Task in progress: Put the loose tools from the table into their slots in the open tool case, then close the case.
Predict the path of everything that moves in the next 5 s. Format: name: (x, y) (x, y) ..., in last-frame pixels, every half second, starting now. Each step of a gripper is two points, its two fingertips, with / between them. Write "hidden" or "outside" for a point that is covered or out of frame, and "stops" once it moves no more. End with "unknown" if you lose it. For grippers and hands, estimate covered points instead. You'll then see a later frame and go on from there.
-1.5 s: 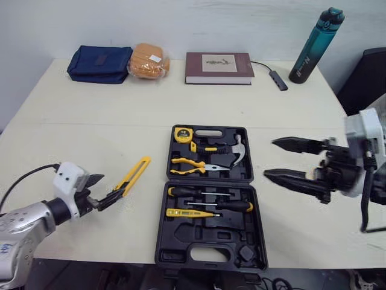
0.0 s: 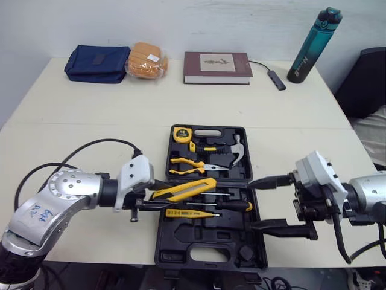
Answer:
yellow utility knife: (184, 190) (197, 206) (211, 221) (224, 237) stops
left gripper: (174, 187)/(171, 205) (186, 202)/(185, 219) (199, 218)/(198, 233) (211, 233)/(212, 247) (211, 232)/(212, 242) (216, 230)/(217, 234) (210, 231)/(211, 235) (218, 224)/(218, 228) (223, 228)/(223, 232) (217, 235)/(217, 239) (212, 236)/(212, 240)
right gripper: (247, 185)/(250, 226) (255, 190)/(257, 230) (262, 195)/(263, 234) (269, 200)/(270, 239) (270, 201)/(271, 240) (270, 201)/(271, 239) (270, 199)/(269, 237) (269, 196)/(269, 234) (268, 199)/(267, 237) stops

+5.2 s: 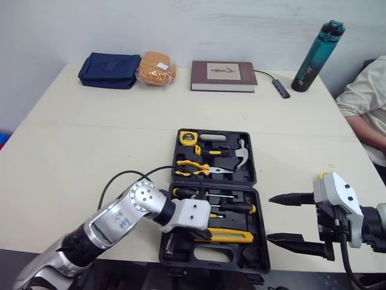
yellow utility knife: (222, 236) (218, 236) (214, 236) (212, 238) (213, 240) (214, 240) (213, 239) (212, 239) stops
yellow tape roll: (327, 178) (327, 178) (327, 178) (327, 178) hidden hidden (335, 183) (334, 182) (332, 180) stops
left gripper: (212, 236)/(211, 240) (212, 234)/(211, 238) (212, 232)/(211, 236) (205, 236)/(203, 240) (208, 238)/(207, 241) (177, 217)/(180, 226) (117, 185)/(127, 201) (126, 163)/(135, 188) (181, 148)/(183, 183) (216, 140)/(213, 181) (217, 139)/(215, 180)
right gripper: (268, 200)/(266, 237) (268, 201)/(266, 237) (268, 201)/(265, 238) (267, 202)/(265, 238) (268, 201)/(265, 238) (298, 207)/(299, 242) (348, 217)/(356, 250) (360, 208)/(367, 234) (345, 186)/(346, 204) (336, 173)/(333, 186) (328, 176)/(326, 187)

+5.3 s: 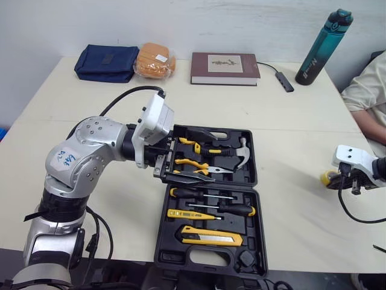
yellow tape roll: (330, 178) (301, 204) (272, 230) (252, 252) (250, 255) stops
left gripper: (218, 140)/(215, 181) (213, 164)/(206, 206) (208, 188)/(196, 230) (204, 202)/(191, 245) (206, 202)/(193, 244) (208, 201)/(194, 244) (208, 203)/(195, 246) (201, 200)/(191, 242) (191, 197)/(186, 237) (181, 189)/(179, 216) (169, 178)/(168, 185)
right gripper: (329, 178)/(326, 187) (301, 205)/(298, 215) (273, 233)/(271, 244) (255, 255)/(253, 266) (246, 253)/(251, 267) (245, 249)/(248, 263) (244, 253)/(244, 262) (248, 252)/(248, 258) (253, 248)/(255, 254) (258, 228)/(259, 233) (263, 197)/(263, 200)

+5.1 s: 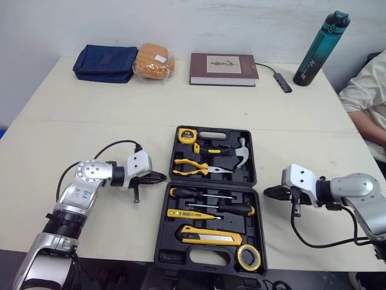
yellow utility knife: (211, 237) (212, 228) (214, 220) (213, 217) (213, 217) (213, 217) (218, 216) (219, 205) (214, 191) (212, 193) hidden
yellow tape roll: (249, 257) (249, 248) (250, 239) (249, 236) (249, 236) (250, 236) (256, 235) (257, 221) (248, 206) (245, 208) hidden
black tool case: (212, 201) (213, 194) (215, 188) (214, 186) (215, 185) (215, 184) (220, 184) (222, 168) (219, 148) (221, 159) (214, 183)
left gripper: (166, 176)/(166, 179) (174, 173)/(173, 177) (177, 168)/(176, 172) (148, 152)/(159, 164) (174, 150)/(178, 155) (181, 149)/(183, 152) (182, 149)/(185, 152) (182, 139)/(184, 142) (178, 127)/(180, 131) (167, 130)/(173, 142) (115, 160)/(130, 180)
right gripper: (264, 191)/(264, 194) (256, 182)/(256, 185) (255, 176)/(256, 180) (277, 163)/(268, 178) (249, 156)/(249, 162) (248, 153)/(250, 157) (252, 152)/(254, 155) (253, 141)/(255, 145) (255, 130)/(254, 134) (264, 141)/(257, 149) (298, 191)/(294, 216)

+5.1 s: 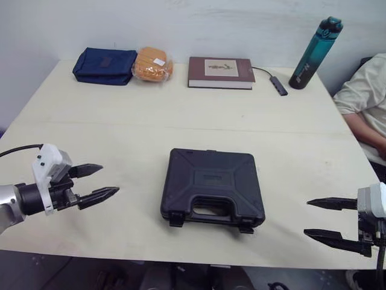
black tool case: (212, 188) (215, 189) (216, 189) (218, 189) (224, 189) (229, 189) (230, 189) (230, 189) (228, 189) stops
left gripper: (103, 167)/(119, 188) (136, 159)/(137, 163) (169, 141)/(170, 144) (184, 147)/(184, 150) (183, 156)/(183, 160) (218, 154)/(218, 157) (257, 165)/(256, 168) (268, 182)/(267, 185) (271, 184)/(269, 188) (268, 184)/(267, 187) (231, 191)/(229, 195)
right gripper: (306, 202)/(303, 231) (281, 236)/(281, 239) (257, 236)/(257, 239) (253, 226)/(253, 229) (263, 211)/(263, 215) (280, 208)/(279, 212) (284, 210)/(283, 213) (278, 209)/(277, 212) (276, 206)/(275, 210) (274, 204)/(273, 208) (256, 230)/(256, 234)

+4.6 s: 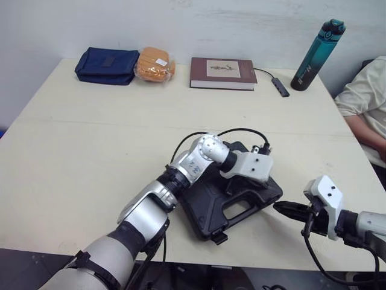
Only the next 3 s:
left gripper: (268, 184)/(266, 187) (222, 193)/(220, 197) (207, 219)/(205, 223) (212, 223)/(210, 227) (211, 219)/(209, 223) (184, 195)/(183, 211) (145, 169)/(146, 201)
right gripper: (274, 204)/(273, 207) (252, 236)/(252, 240) (231, 252)/(231, 256) (218, 242)/(218, 247) (224, 236)/(223, 242) (269, 211)/(266, 227) (320, 181)/(311, 210)

